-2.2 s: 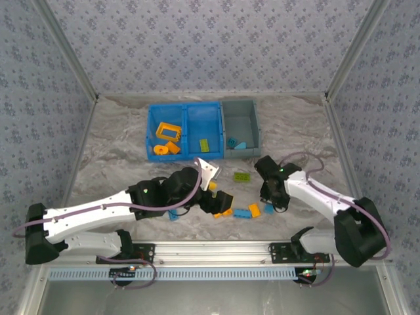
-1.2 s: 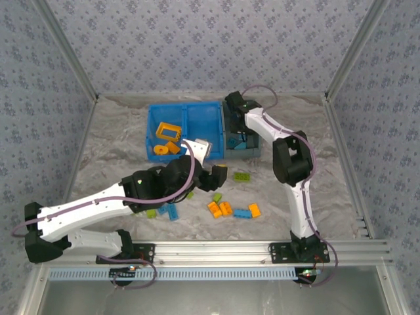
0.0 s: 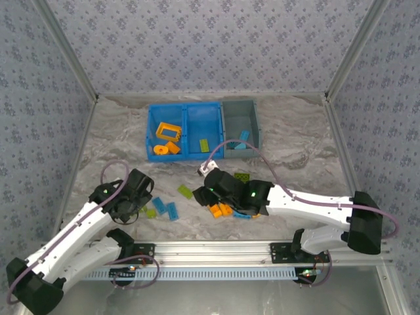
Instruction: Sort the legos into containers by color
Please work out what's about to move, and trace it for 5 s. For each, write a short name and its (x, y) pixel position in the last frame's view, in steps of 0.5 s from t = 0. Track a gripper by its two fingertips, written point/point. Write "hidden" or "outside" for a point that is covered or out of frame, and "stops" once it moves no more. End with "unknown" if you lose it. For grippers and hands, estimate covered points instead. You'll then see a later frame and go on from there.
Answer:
green lego brick: (138, 209) (138, 209) (139, 209) (151, 163) (189, 147) (213, 142) stops
robot's left gripper: (128, 211)/(143, 197) (133, 219)/(135, 200) (136, 209)/(136, 205) (145, 162)/(146, 158) (202, 128)/(206, 126) (207, 138)/(212, 137) (199, 140)/(210, 137) (182, 148)/(196, 144) (172, 187)/(187, 185) (167, 188)/(182, 186) (169, 194)/(184, 194)
robot's right gripper: (197, 190)/(210, 181) (177, 204)/(190, 193) (170, 206)/(182, 195) (190, 182)/(205, 173) (219, 167)/(237, 163) (227, 168)/(245, 165) (227, 168)/(245, 165) (230, 176)/(248, 173) (244, 178)/(261, 178) (241, 184)/(257, 185) (239, 217)/(254, 211)

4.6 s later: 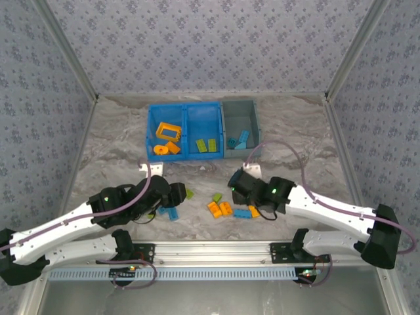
blue lego brick: (242, 213) hidden (242, 213) (243, 212) (245, 180) (247, 148) (248, 141) stops
robot's left gripper: (167, 190)/(182, 188) (168, 194)/(184, 194) (169, 194)/(185, 194) (180, 200)/(195, 201) (181, 199)/(198, 199) (196, 170)/(217, 172) (192, 169)/(213, 171) (183, 173)/(205, 173) (193, 194)/(211, 192) (212, 201)/(227, 200) (203, 208)/(214, 206)
robot's right gripper: (238, 192)/(254, 191) (238, 219)/(253, 212) (240, 212)/(253, 205) (237, 207)/(245, 204) (243, 187)/(249, 186) (247, 130)/(253, 129) (246, 133)/(252, 133) (242, 128)/(252, 127) (241, 145)/(256, 144) (259, 186)/(273, 185) (254, 187)/(267, 185)

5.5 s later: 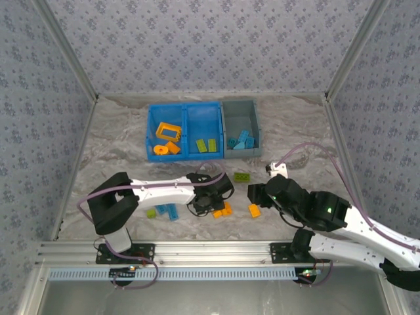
orange lego brick: (215, 209) (208, 209) (203, 209) hidden (163, 136) stops
robot's left gripper: (206, 209)/(218, 205) (205, 211)/(216, 208) (195, 202)/(202, 200) (157, 147)/(163, 144) (159, 135)/(165, 133) (158, 136)/(167, 134) (155, 119)/(167, 114) (134, 167)/(150, 162) (129, 189)/(144, 184) (131, 191)/(146, 186) (166, 173)/(181, 168)
robot's right gripper: (250, 187)/(264, 186) (249, 187)/(262, 186) (229, 196)/(242, 191) (189, 184)/(203, 175) (186, 176)/(202, 167) (190, 177)/(205, 169) (202, 172)/(218, 165) (175, 208)/(191, 197) (170, 219)/(184, 211) (177, 212)/(182, 209) (226, 159)/(232, 159)

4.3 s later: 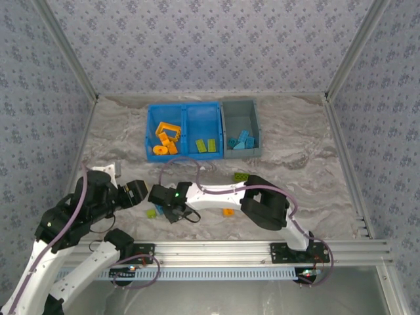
orange lego brick: (228, 209) (228, 209) (228, 209) (228, 209) (228, 209) (227, 209) (227, 209) hidden (172, 142) (173, 140) (176, 138)
robot's left gripper: (130, 191)/(145, 186) (150, 182)/(164, 177) (191, 167)/(208, 165) (220, 174)/(239, 178) (219, 189)/(237, 190) (219, 212)/(234, 210) (221, 210)/(228, 209) (178, 159)/(184, 155) (167, 143)/(172, 140) (171, 147)/(176, 143) (173, 140)/(179, 137)
robot's right gripper: (174, 215)/(182, 210) (199, 191)/(205, 189) (240, 138)/(246, 138) (232, 131)/(242, 132) (236, 117)/(249, 119) (252, 163)/(268, 162) (266, 188)/(280, 188) (235, 189)/(248, 185) (191, 184)/(205, 176) (194, 182)/(208, 175) (195, 183)/(209, 176)

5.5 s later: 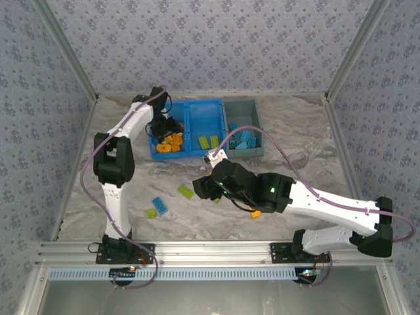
blue lego brick: (159, 205) (159, 205) (159, 205) hidden hidden hidden hidden hidden (248, 123) stops
robot's left gripper: (169, 141)/(179, 136) (164, 140)/(168, 137) (147, 167)/(161, 162) (124, 205)/(137, 198) (121, 208)/(135, 200) (127, 206)/(140, 198) (169, 177)/(184, 172) (208, 158)/(224, 156) (192, 171)/(209, 165) (172, 197)/(185, 185) (181, 198)/(190, 186)
robot's right gripper: (196, 181)/(211, 175) (199, 183)/(213, 176) (184, 194)/(198, 184) (160, 218)/(173, 206) (159, 210)/(169, 203) (170, 204)/(176, 200) (231, 140)/(239, 140) (240, 123)/(247, 123) (237, 122)/(249, 122) (227, 136)/(243, 133) (230, 175)/(244, 168)

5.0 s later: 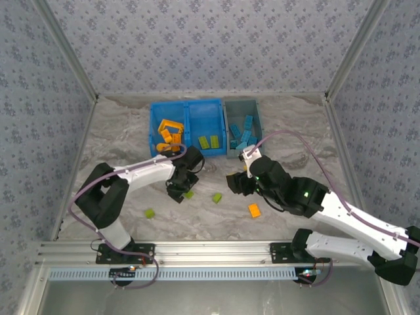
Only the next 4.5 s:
green lego brick: (186, 192) (185, 192) (185, 193) hidden hidden (211, 129) stops
robot's left gripper: (181, 198)/(190, 186) (184, 199)/(189, 192) (183, 196)/(188, 191) (201, 152)/(208, 147) (200, 126)/(207, 123) (199, 130)/(212, 125) (184, 117)/(202, 111) (157, 173)/(174, 169) (112, 198)/(126, 189) (111, 200)/(124, 191)
robot's right gripper: (229, 175)/(244, 169) (224, 180)/(239, 173) (222, 181)/(237, 174) (226, 170)/(242, 165) (211, 152)/(228, 148) (219, 157)/(235, 154) (226, 169)/(244, 165) (211, 198)/(227, 188) (153, 222)/(165, 205) (145, 220)/(157, 205)

